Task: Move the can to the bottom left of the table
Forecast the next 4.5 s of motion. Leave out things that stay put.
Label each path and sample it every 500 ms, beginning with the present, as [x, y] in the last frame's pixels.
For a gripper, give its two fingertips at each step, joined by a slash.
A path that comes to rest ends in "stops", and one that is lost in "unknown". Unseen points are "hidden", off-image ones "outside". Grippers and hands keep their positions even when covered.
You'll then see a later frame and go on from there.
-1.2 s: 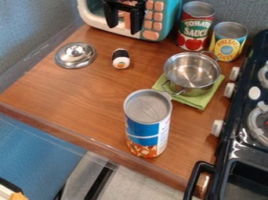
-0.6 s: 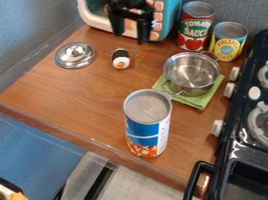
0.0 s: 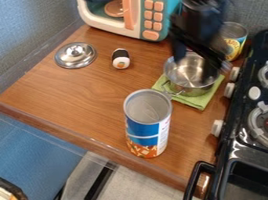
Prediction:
blue and white soup can: [147, 123] [147, 123] [147, 123] [147, 123] [145, 118] [142, 112] [130, 102] [102, 88] [72, 83] [58, 86]
black robot gripper: [178, 63]/[205, 83] [195, 97]/[222, 128] [178, 100]/[206, 127] [161, 104]/[191, 126] [150, 99]/[178, 120] [141, 92]/[166, 114] [124, 82]/[146, 102] [94, 68]/[117, 87] [67, 64]/[88, 83] [55, 66]/[78, 86]

